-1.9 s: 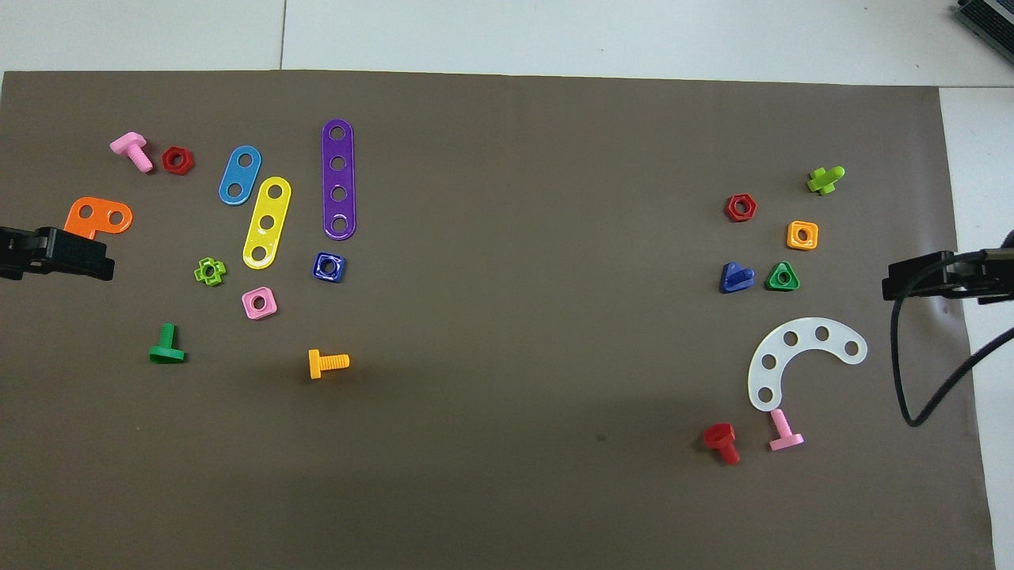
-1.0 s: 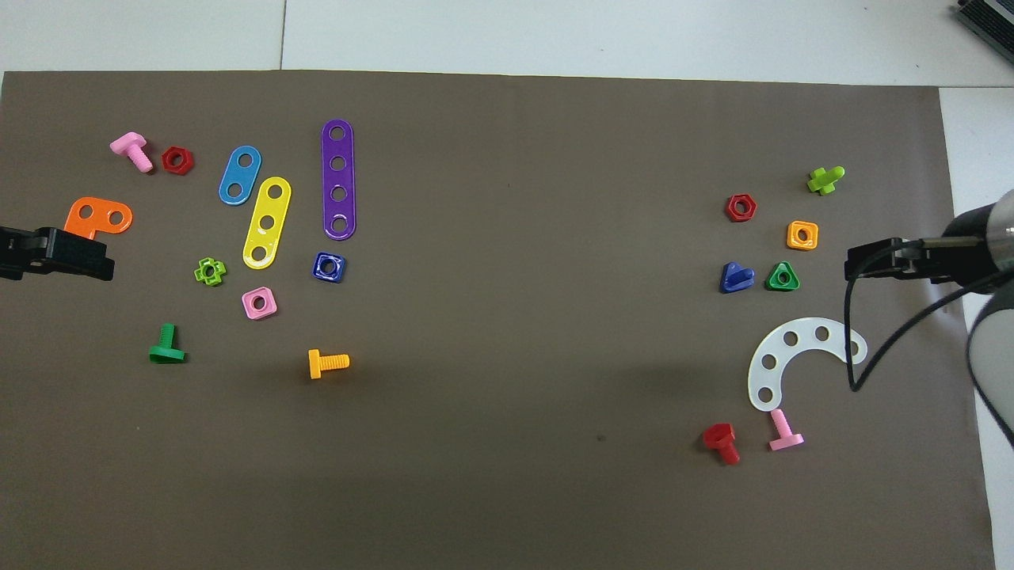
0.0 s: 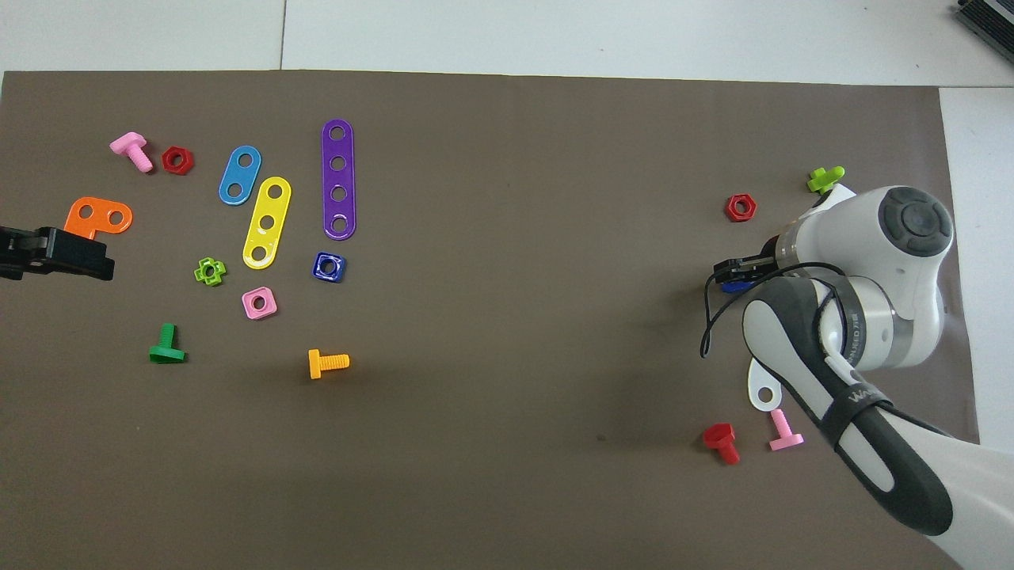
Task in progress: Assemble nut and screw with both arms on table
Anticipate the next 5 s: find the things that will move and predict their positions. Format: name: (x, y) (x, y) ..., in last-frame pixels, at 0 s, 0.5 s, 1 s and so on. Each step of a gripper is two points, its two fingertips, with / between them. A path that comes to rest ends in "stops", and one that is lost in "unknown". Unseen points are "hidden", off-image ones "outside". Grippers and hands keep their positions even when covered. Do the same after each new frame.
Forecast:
blue triangle-head screw: (737, 279) (737, 279) (737, 279) (739, 278) (747, 258) (664, 222) hidden hidden hidden (485, 274) (485, 274)
robot's left gripper: (102, 268)/(15, 268) (102, 268)/(15, 268) (102, 268)/(15, 268) (102, 268)/(15, 268) (102, 268)/(15, 268) (102, 268)/(15, 268) (102, 268)/(15, 268) (102, 268)/(15, 268) (102, 268)/(16, 268) (105, 268)/(19, 268) (145, 270)/(61, 268)
robot's right gripper: (768, 272)/(721, 277) (754, 277)/(726, 280) (750, 276)/(728, 278) (748, 277)/(737, 278) (755, 254)/(744, 255) (651, 222)/(638, 221) (504, 254)/(492, 252) (489, 262)/(478, 260) (491, 271)/(477, 269) (547, 244)/(491, 227) (729, 198)/(660, 178)

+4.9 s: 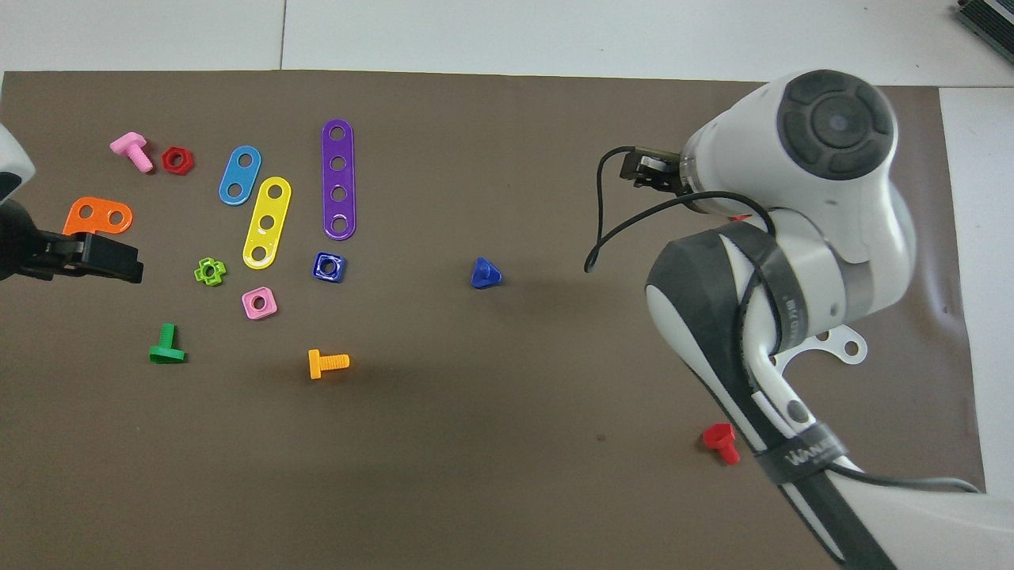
blue square nut: (330, 268) (330, 268) (330, 268) (330, 268) (330, 268) (330, 268) (330, 268) (330, 268) (335, 261) (411, 263) (462, 261)
robot's left gripper: (131, 271)/(46, 269) (277, 259)/(205, 254) (338, 243)/(281, 237) (348, 256)/(299, 245) (347, 269)/(303, 258) (343, 268)/(308, 259) (340, 269)/(311, 261) (338, 268)/(313, 261) (359, 255)/(331, 252) (429, 261)/(400, 262) (474, 260)/(445, 262)
robot's right gripper: (709, 200)/(642, 179) (872, 219)/(793, 202) (965, 272)/(876, 253) (967, 282)/(877, 274) (973, 286)/(882, 280) (967, 288)/(880, 280) (955, 275)/(870, 267) (951, 278)/(866, 268) stops

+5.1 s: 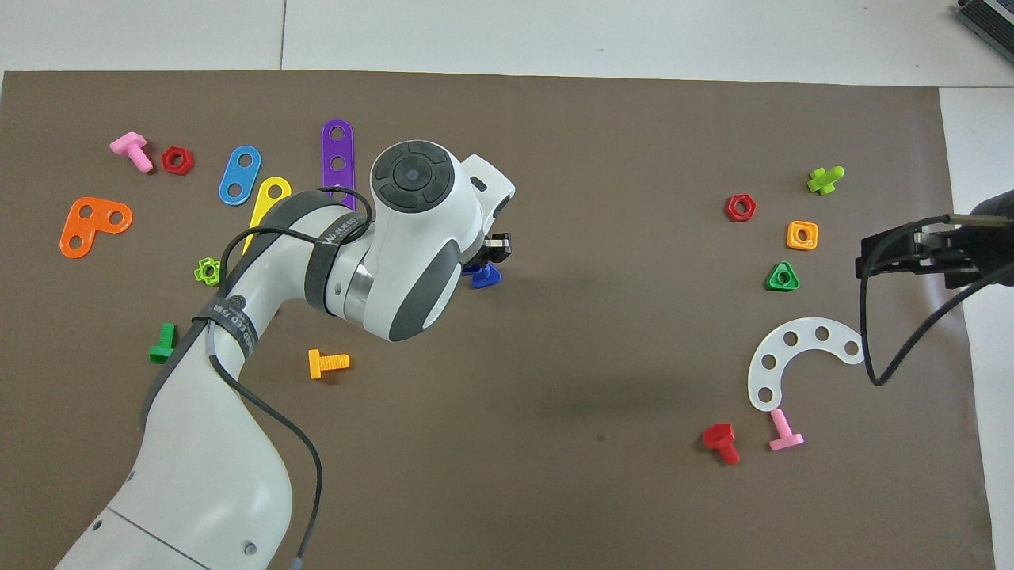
blue square nut: (471, 260) (488, 265) (490, 267) (493, 272) (494, 274) (493, 273) (490, 268) stops
robot's left gripper: (480, 258)/(451, 261) (501, 265)/(472, 267) (499, 268)/(470, 269) (504, 274)/(475, 275) (504, 274)/(476, 275) (504, 273)/(475, 275) (496, 268)/(468, 270) stops

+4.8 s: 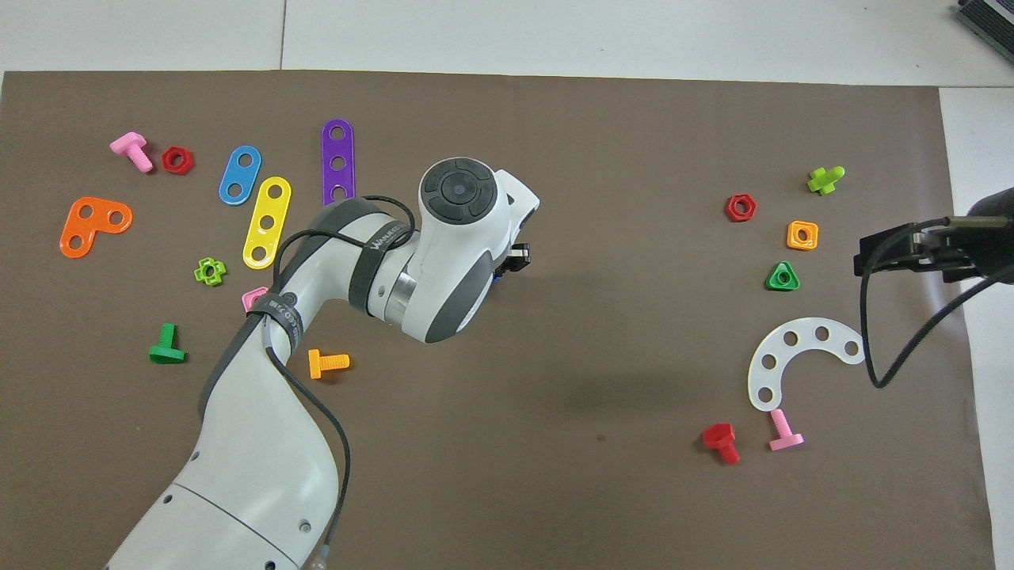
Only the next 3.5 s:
robot's left gripper: (497, 267)/(469, 269) (496, 268)/(469, 270) (504, 266)/(460, 270) (438, 208)/(391, 218) (263, 192)/(205, 199) (132, 231)/(70, 230) (104, 272)/(18, 270) (111, 274)/(21, 273)
robot's right gripper: (944, 272)/(860, 266) (944, 272)/(861, 266) (945, 272)/(861, 266) (946, 272)/(862, 266) (947, 265)/(863, 259) (967, 267)/(883, 257) stops

